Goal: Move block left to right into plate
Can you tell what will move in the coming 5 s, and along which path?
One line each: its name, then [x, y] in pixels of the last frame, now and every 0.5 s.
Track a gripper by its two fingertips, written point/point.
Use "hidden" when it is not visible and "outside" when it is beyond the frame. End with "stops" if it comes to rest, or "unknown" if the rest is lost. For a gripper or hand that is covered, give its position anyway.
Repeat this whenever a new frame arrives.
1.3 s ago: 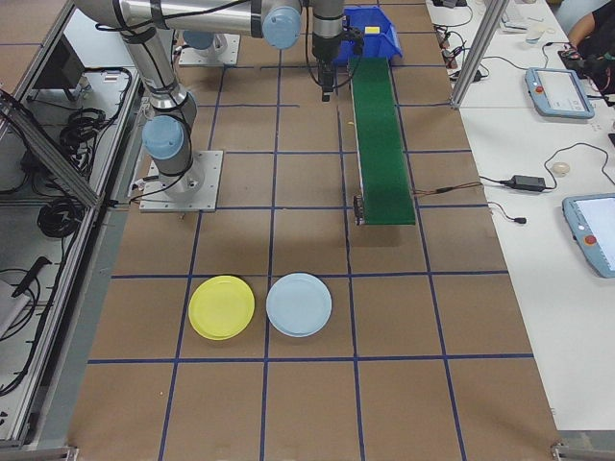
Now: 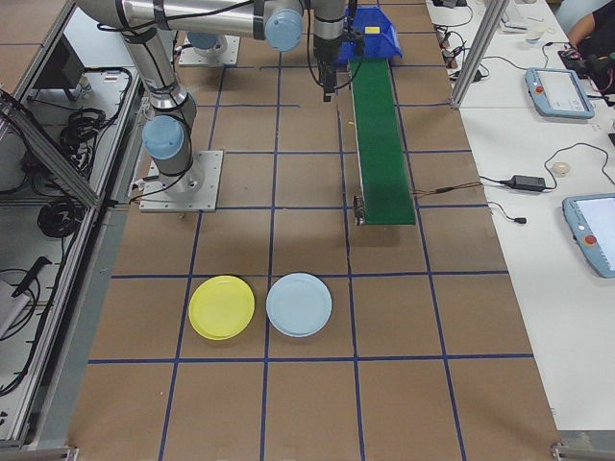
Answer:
purple block: hidden hidden hidden [354, 16] [360, 31] [368, 48] [372, 60] [373, 67] [374, 72] hidden hidden
robot's left gripper: [352, 13]/[351, 26] [349, 27]/[349, 37] [348, 34]/[348, 39] [355, 12]/[355, 16] [359, 9]/[359, 14] [370, 40]/[371, 48] [371, 43]/[372, 56] [369, 17]/[371, 30] [375, 14]/[375, 27] [377, 25]/[377, 37] [372, 37]/[372, 42]
robot's right gripper: [323, 83]/[327, 101] [322, 79]/[327, 98] [325, 79]/[331, 97] [330, 82]/[335, 100] [332, 86]/[336, 106] [332, 86]/[336, 106] [332, 87]/[335, 107] [331, 89]/[334, 108] [348, 83]/[348, 105] [371, 83]/[368, 106] [376, 84]/[372, 108]

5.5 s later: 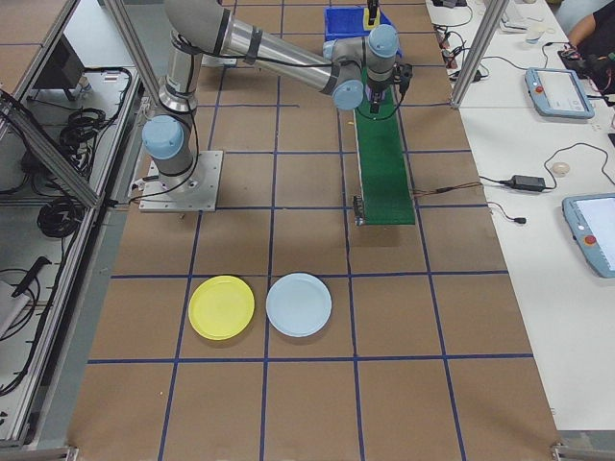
purple block: [377, 91] [378, 97] [378, 103] [379, 109] [380, 115] [378, 143] [372, 198] [331, 255] [283, 308] stops
yellow block: [372, 19] [366, 17] [367, 33] [369, 49] hidden hidden [372, 75] [372, 79] [373, 85] [374, 91] [375, 97]
robot's left gripper: [371, 20]/[372, 25] [365, 15]/[366, 20] [369, 40]/[371, 47] [369, 45]/[371, 57] [361, 19]/[363, 32] outside outside outside stops
robot's right gripper: [379, 88]/[375, 111] [379, 87]/[374, 110] [380, 88]/[376, 112] [382, 91]/[379, 115] [379, 104]/[377, 119] [387, 126]/[391, 136] [381, 185]/[389, 195] [315, 274]/[322, 289] [284, 292]/[291, 322] [305, 265]/[307, 295] [346, 189]/[348, 214]

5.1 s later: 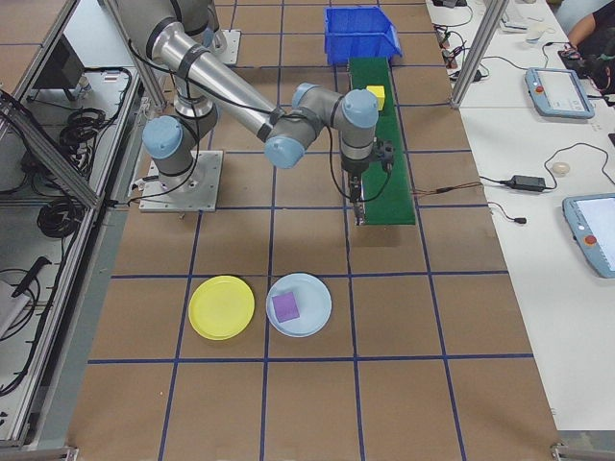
yellow block: [376, 98] [376, 106] [377, 114] [377, 120] [378, 129] [378, 140] [378, 150] [336, 195] [280, 251] [235, 296] [226, 298]
robot's right gripper: [352, 175]/[354, 199] [370, 122]/[368, 146] [376, 104]/[371, 128] [378, 105]/[373, 129] [382, 111]/[378, 135] [382, 124]/[380, 135] [380, 148]/[381, 155] [366, 186]/[369, 192] [301, 256]/[302, 265] [231, 291]/[228, 309] [224, 284]/[216, 315]

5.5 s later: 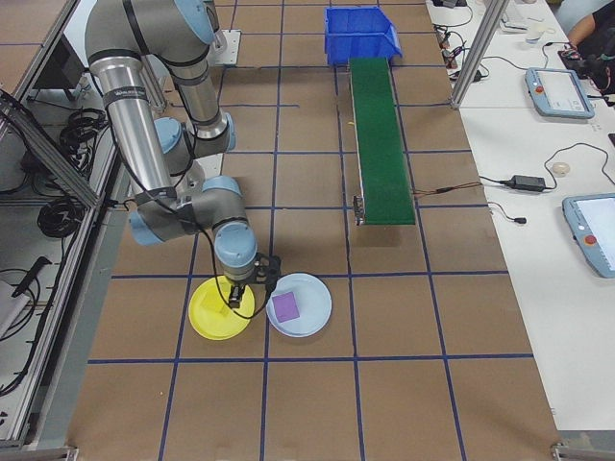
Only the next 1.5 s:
robot's right gripper: [250, 266]/[242, 296] [316, 195]/[314, 221] [341, 118]/[340, 139] [338, 86]/[336, 106]

